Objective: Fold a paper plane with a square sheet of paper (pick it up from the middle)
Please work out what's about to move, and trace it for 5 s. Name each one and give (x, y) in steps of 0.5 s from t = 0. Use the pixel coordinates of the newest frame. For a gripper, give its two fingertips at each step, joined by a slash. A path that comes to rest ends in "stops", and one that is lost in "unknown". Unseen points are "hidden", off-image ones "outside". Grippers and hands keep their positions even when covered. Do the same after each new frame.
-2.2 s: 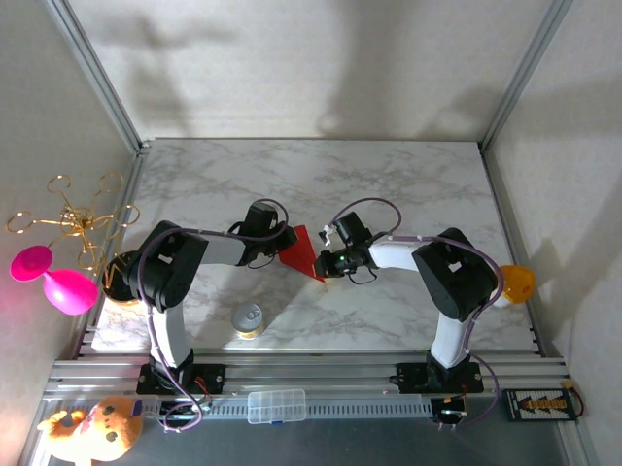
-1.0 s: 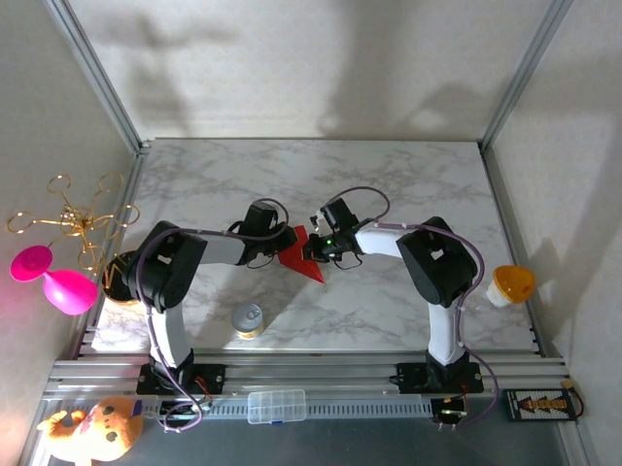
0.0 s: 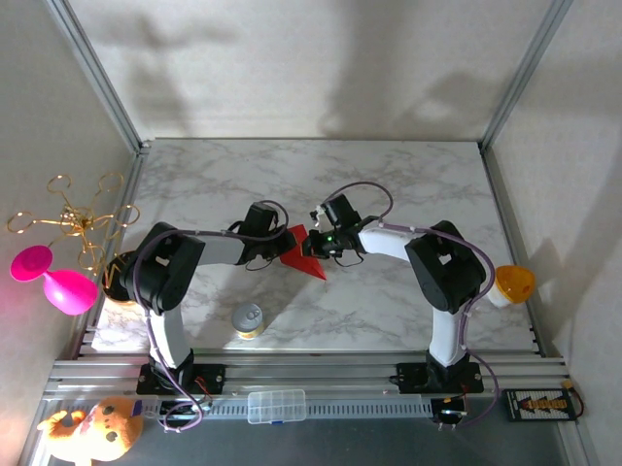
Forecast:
robot's left gripper: (292, 244)/(294, 243) (293, 243)/(295, 242) (294, 243)/(296, 242) (293, 243)/(295, 242) (293, 243)/(295, 242) (294, 243)/(296, 242) (288, 238)/(291, 236) (264, 215)/(268, 212) (249, 212)/(260, 202) (245, 218)/(260, 203) (241, 218)/(261, 200)
robot's right gripper: (303, 254)/(303, 254) (304, 262)/(304, 262) (303, 262)/(304, 262) (315, 275)/(315, 275) (325, 282)/(326, 282) (310, 261)/(311, 261) (313, 264)/(313, 264) (313, 263)/(315, 263) (312, 241)/(324, 243) (306, 246)/(315, 246) (306, 243)/(307, 243)

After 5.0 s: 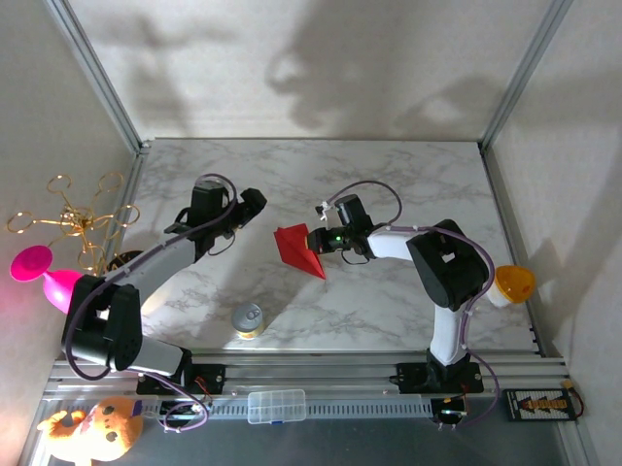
red folded paper: (298, 249) (299, 244) (302, 221) (302, 215) (302, 212) (301, 210) (296, 211) (265, 209) (275, 218) (283, 226) (288, 231)
robot's left gripper: (241, 218)/(261, 200) (240, 218)/(261, 200) (280, 215)/(293, 203) (297, 216)/(303, 210) (304, 213)/(308, 209) (307, 212)/(308, 210) (302, 213)/(304, 212) (279, 209)/(281, 209) (276, 224)/(279, 225) (288, 231)/(295, 233) (297, 233)/(304, 234)
robot's right gripper: (306, 243)/(307, 243) (309, 235)/(309, 235) (313, 210)/(314, 210) (314, 207)/(314, 207) (313, 205)/(313, 205) (313, 206)/(313, 208) (335, 197)/(342, 204) (368, 199)/(386, 207) (387, 202)/(406, 211) (393, 204)/(410, 215) (396, 207)/(412, 220)

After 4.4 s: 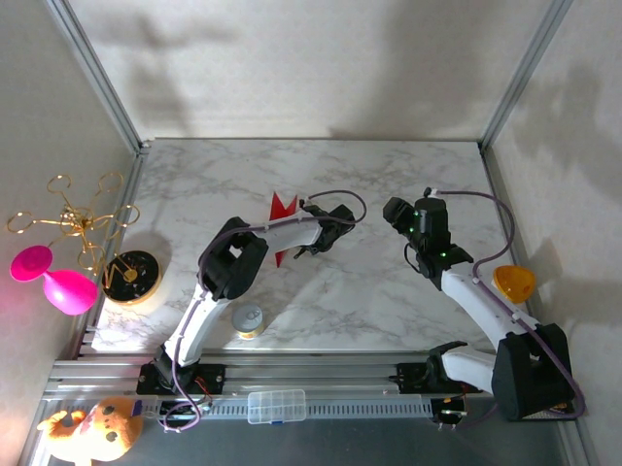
red folded paper: (282, 225) (287, 230) (293, 234) (298, 238) (304, 236) (312, 238) (319, 242) stops
robot's left gripper: (285, 229)/(292, 232) (295, 232)/(302, 234) (327, 247)/(341, 249) (310, 226)/(322, 223) (295, 241)/(301, 239) (303, 245)/(308, 244) (314, 250)/(319, 249) (310, 249)/(312, 249) stops
robot's right gripper: (393, 204)/(410, 215) (395, 206)/(411, 218) (409, 206)/(423, 221) (402, 209)/(418, 222) (374, 220)/(387, 231) (353, 228)/(364, 238) (343, 243)/(352, 253) (338, 248)/(345, 257) (332, 245)/(338, 252) (326, 245)/(330, 249) (326, 249)/(330, 252)

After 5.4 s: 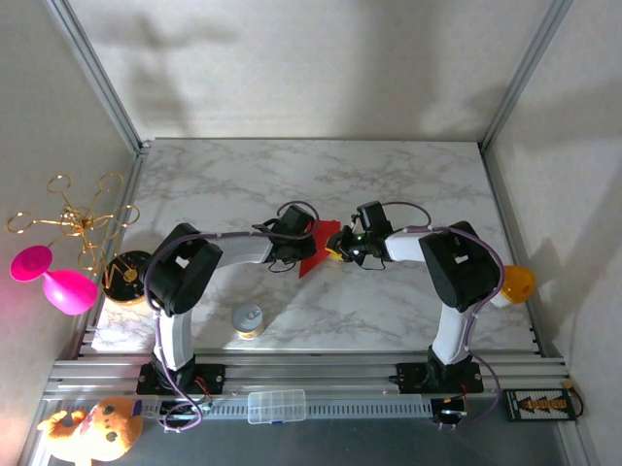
red folded paper: (319, 244) (319, 243) (327, 233) (337, 233) (340, 236) stops
robot's left gripper: (308, 250)/(310, 249) (307, 249)/(310, 248) (300, 231)/(317, 229) (307, 240)/(334, 251) (320, 245)/(339, 263) (327, 251)/(337, 263) (330, 251)/(338, 261) (332, 255)/(337, 261) (334, 257)/(336, 260) (332, 257)/(333, 258) (330, 257)/(331, 257)
robot's right gripper: (326, 248)/(330, 251) (329, 247)/(330, 247) (337, 232)/(337, 232) (347, 239)/(347, 240) (349, 242)/(349, 242) (349, 247)/(349, 247) (348, 249)/(349, 250) (345, 247)/(350, 254) (350, 240)/(358, 253) (364, 230)/(373, 248) (365, 234)/(374, 252)

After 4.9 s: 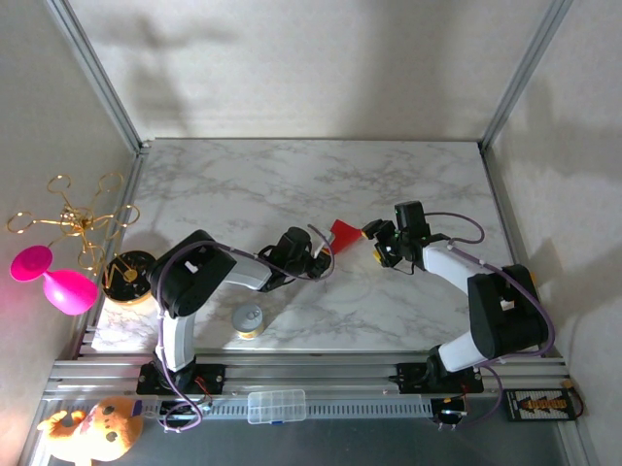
red folded paper: (339, 240) (338, 242) (337, 242) (338, 244) (337, 245) (335, 246) (334, 247) (334, 248) (332, 249) stops
robot's right gripper: (365, 234)/(374, 252) (360, 237)/(370, 253) (354, 235)/(365, 248) (347, 231)/(356, 241) (341, 237)/(351, 245) (342, 243)/(351, 250) (338, 244)/(350, 251) stops

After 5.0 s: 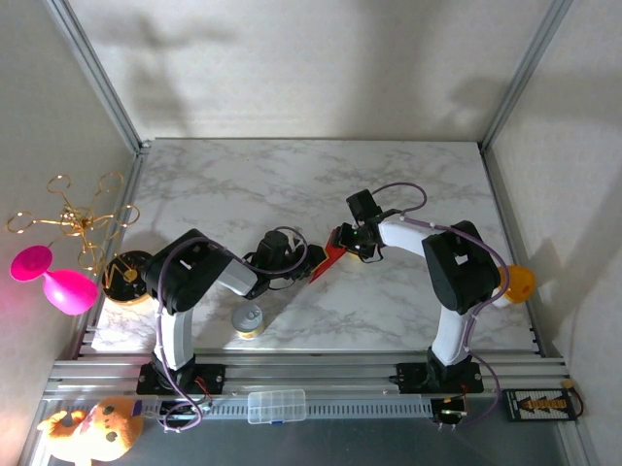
robot's left gripper: (324, 260)/(328, 256) (319, 263)/(324, 259) (317, 264)/(324, 262) (322, 267)/(328, 265) (321, 269)/(326, 268) (320, 268)/(323, 267) (320, 267)/(322, 267) (320, 267)/(321, 266) (320, 267)/(323, 265) (319, 267)/(323, 265) (315, 272)/(318, 270)

